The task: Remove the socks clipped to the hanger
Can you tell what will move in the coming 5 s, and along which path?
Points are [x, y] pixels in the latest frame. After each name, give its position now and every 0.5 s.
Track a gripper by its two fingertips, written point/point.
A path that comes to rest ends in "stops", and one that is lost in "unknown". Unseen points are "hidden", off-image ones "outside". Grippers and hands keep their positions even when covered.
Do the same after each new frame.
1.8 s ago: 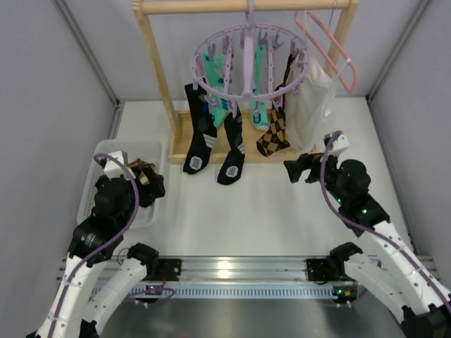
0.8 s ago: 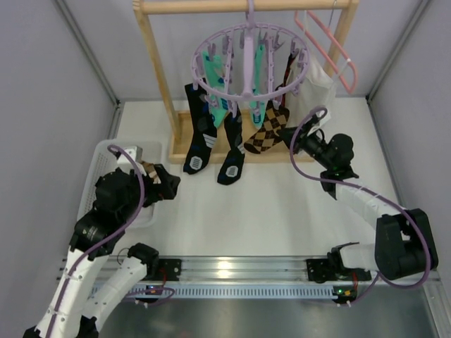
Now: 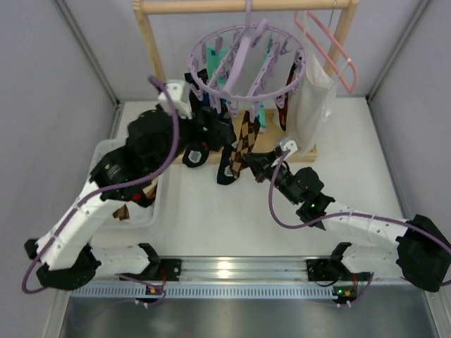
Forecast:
brown argyle sock: [245, 144] [240, 147] [235, 151] [235, 151] [229, 159] [238, 183] [229, 176] [175, 172] [137, 189] [132, 195] [132, 195]
black sock with grey patch: [227, 146] [223, 145] [222, 144] [222, 144] [219, 142] stops
black sock with grey patch: [198, 120] [203, 117] [204, 117] [204, 117] [204, 113] [204, 113] [204, 115] stops
mint green sock: [218, 83] [230, 84] [232, 84] [232, 84] [231, 83] [232, 83] [235, 87] [232, 88] stops
mint green sock: [263, 87] [276, 85] [279, 84] [280, 84] [278, 84] [278, 84] [276, 88] stops
black, red and orange argyle sock: [286, 98] [294, 108] [293, 108] [292, 108] [291, 108] [290, 106] [296, 113] [289, 101] stops
robot's left gripper: [197, 122]/[226, 125] [218, 104]/[252, 108] [220, 104]/[247, 106] [224, 104]/[247, 107] [229, 103]/[236, 103] [231, 105]/[237, 106] [193, 112]/[226, 114] [129, 142]/[161, 135] [92, 153]/[122, 140] [101, 158]/[132, 147] [135, 159]/[167, 157]
robot's right gripper: [244, 152]/[245, 152] [238, 154]/[239, 154] [233, 155]/[234, 154] [228, 154]/[228, 154] [225, 157]/[226, 156] [238, 176]/[239, 176] [231, 172]/[232, 172] [185, 165]/[186, 165] [124, 181]/[135, 161] [176, 186]/[192, 167] [207, 146]/[232, 141]

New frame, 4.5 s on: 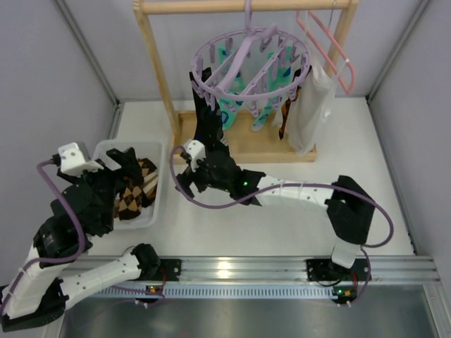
black sock with grey patch: [218, 140] [218, 140] [219, 140] [225, 143] [229, 153] [230, 163] [227, 167] [233, 177] [233, 192] [215, 192] [149, 175]
black sock with grey patch: [202, 117] [202, 118] [202, 118] [203, 119] [202, 123] [201, 127] [201, 130] [201, 130] [201, 130] [202, 131] [202, 127]
mint green sock: [230, 88] [230, 88] [230, 88] [230, 87] [225, 89] [220, 91] stops
mint green sock: [273, 89] [273, 89] [273, 89] [273, 89] [267, 90] [261, 91] stops
black, red and orange argyle sock: [288, 104] [291, 104] [290, 102] [291, 101] [289, 95] [286, 91] [285, 92] [286, 91] [286, 91] [285, 94] [286, 97]
robot's left gripper: [101, 158]/[132, 148] [135, 159]/[167, 157] [142, 159]/[173, 158] [145, 158]/[176, 156] [184, 117]/[216, 113] [210, 111]/[240, 110] [218, 105]/[237, 104] [228, 103]/[233, 103] [220, 105]/[236, 105] [143, 127]/[175, 118] [81, 153]/[113, 135]
robot's right gripper: [176, 186]/[192, 167] [207, 146]/[232, 141] [216, 139]/[229, 138] [228, 145]/[230, 145] [228, 159]/[229, 158] [224, 166]/[225, 166] [220, 170]/[221, 170] [220, 172]/[221, 171] [230, 186]/[231, 185] [208, 183]/[209, 182] [133, 164]/[133, 163]

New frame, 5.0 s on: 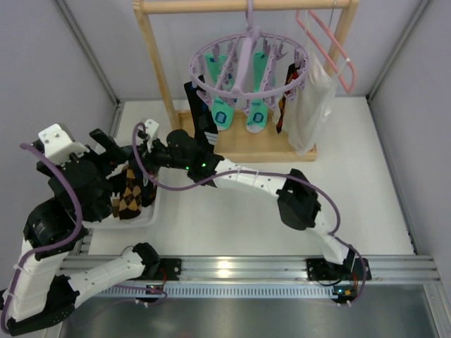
purple round clip hanger: [249, 65] [250, 65] [250, 66] [250, 66] [249, 66] [248, 66] [256, 65] [256, 65] [259, 63] stops
black sock with grey patch: [144, 174] [127, 173] stops
black sock with grey patch: [202, 127] [203, 125] [203, 125] [203, 126] [203, 127] [213, 136] [227, 148] [247, 154] [260, 158] [265, 159] [266, 159]
mint green sock: [221, 92] [221, 92] [221, 92] [221, 92] [221, 92] [220, 92] [219, 98] [210, 106] [208, 117] [210, 121] [211, 122]
mint green sock: [259, 93] [261, 93] [261, 93] [261, 93] [261, 93] [261, 94] [255, 95] [238, 93] [228, 96] [225, 99] [224, 99]
black, red and orange argyle sock: [286, 97] [287, 100] [285, 98] [285, 98] [285, 98] [284, 102] [288, 90] [264, 85] [253, 82] stops
robot's left gripper: [77, 154]/[109, 136] [76, 163]/[108, 147] [163, 160]/[191, 157] [178, 147]/[199, 143] [201, 135]/[203, 135] [215, 141]/[215, 141] [243, 162]/[243, 162] [261, 170]/[261, 170] [277, 171]/[277, 171] [280, 173]/[280, 173] [281, 174]/[281, 174]
robot's right gripper: [130, 164]/[130, 163] [140, 184]/[151, 166] [211, 188]/[226, 168] [250, 209]/[264, 185] [245, 227]/[251, 200] [249, 199]/[265, 178] [281, 131]/[307, 120] [236, 125]/[263, 111] [227, 124]/[251, 110] [225, 121]/[246, 108] [230, 113]/[245, 105]

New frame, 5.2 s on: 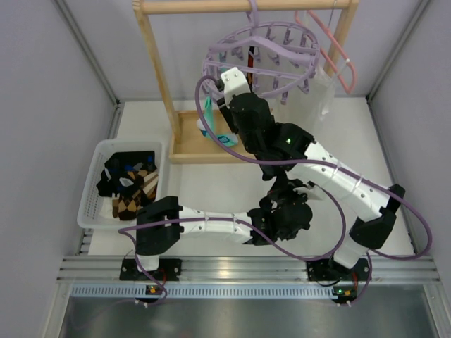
black sock with grey patch: [266, 159] [264, 158] [259, 156] [257, 155] [256, 154] [254, 154] [245, 164] [225, 177] [186, 171] [147, 164] [141, 177]
black, red and orange argyle sock: [251, 79] [250, 79] [249, 79] [248, 78] [246, 77] [246, 76] [244, 77] [242, 78] stops
robot's left gripper: [281, 174]/[281, 174] [278, 175]/[278, 175] [271, 176]/[271, 176] [268, 176]/[268, 176] [268, 176]/[268, 176] [268, 176]/[268, 176] [251, 181]/[251, 181] [235, 183]/[235, 183] [174, 150]/[174, 150] [128, 152]/[128, 152] [117, 180]/[132, 161]
robot's right gripper: [233, 110]/[243, 104] [235, 108]/[242, 105] [235, 109]/[241, 106] [240, 108]/[247, 105] [232, 113]/[247, 107] [237, 107]/[242, 104] [239, 106]/[244, 104] [236, 107]/[249, 104] [246, 128]/[275, 119] [269, 150]/[296, 140] [273, 160]/[299, 149]

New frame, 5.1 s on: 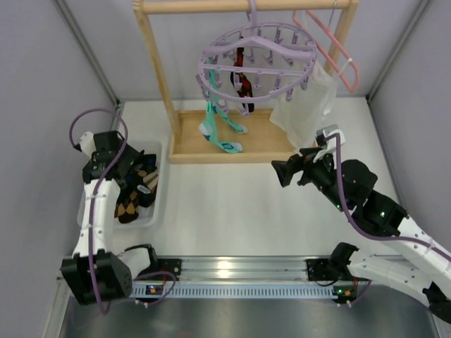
mint green sock: [214, 123] [214, 123] [214, 123] [214, 121] [214, 117] [214, 118] [223, 129] [251, 149] [270, 154] [279, 156] [281, 156]
mint green sock: [223, 106] [223, 106] [223, 104] [225, 96] [228, 94] [229, 95] [225, 100] [218, 109] [214, 117] [212, 119] [211, 120]
black, red and orange argyle sock: [242, 80] [242, 80] [243, 80] [250, 80] [264, 78] [264, 79] [259, 80] [247, 85] [217, 91] [212, 89] [211, 87]
robot's left gripper: [114, 177]/[130, 156] [176, 145]/[198, 139] [202, 138]/[225, 137] [206, 129]/[216, 128] [204, 128]/[211, 127] [207, 132]/[207, 132] [224, 146]/[224, 146] [268, 176]/[268, 176] [283, 175]/[283, 175] [292, 175]/[292, 175] [295, 175]/[295, 175]
robot's right gripper: [274, 160]/[300, 149] [287, 167]/[313, 158] [287, 170]/[312, 159] [281, 171]/[305, 160] [278, 175]/[302, 162] [275, 176]/[298, 162] [280, 174]/[302, 160] [296, 134]/[325, 124] [253, 119]/[277, 107] [249, 117]/[273, 106] [249, 108]/[268, 101]

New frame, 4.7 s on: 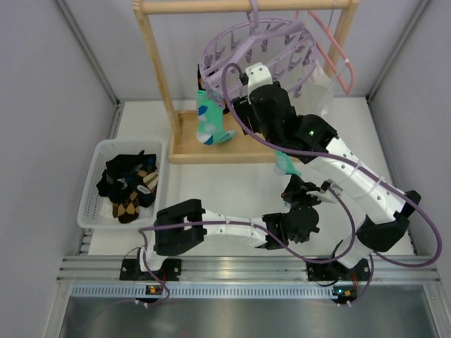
black sock with grey patch: [135, 177] [135, 177] [135, 177] [135, 177] [135, 177] [135, 177] [135, 177] [136, 181] [136, 186] [135, 187] [132, 188]
mint green sock: [281, 156] [281, 156] [281, 158] [279, 163] [257, 180] [216, 165] [158, 149] [139, 157] [137, 164] stops
mint green sock: [211, 120] [211, 120] [209, 118] [209, 117] [213, 120] [224, 125] stops
black, red and orange argyle sock: [211, 88] [211, 87] [211, 87] [211, 86] [209, 90] [206, 101] [205, 102] [204, 101] [204, 100] [204, 102] [204, 104]
robot's left gripper: [295, 175]/[295, 175] [295, 175]/[295, 175] [295, 176]/[295, 176] [291, 180]/[291, 180] [244, 167]/[244, 167] [193, 138]/[193, 138] [136, 124]/[136, 124] [122, 158]/[122, 158] [126, 177]/[126, 177] [108, 162]/[125, 142] [200, 152]/[219, 155]
robot's right gripper: [245, 115]/[267, 106] [250, 107]/[265, 101] [251, 109]/[262, 105] [254, 106]/[259, 104] [259, 108]/[274, 104] [275, 119]/[306, 113] [288, 128]/[320, 122] [289, 135]/[320, 129] [285, 141]/[315, 133] [287, 140]/[317, 133] [294, 155]/[322, 143]

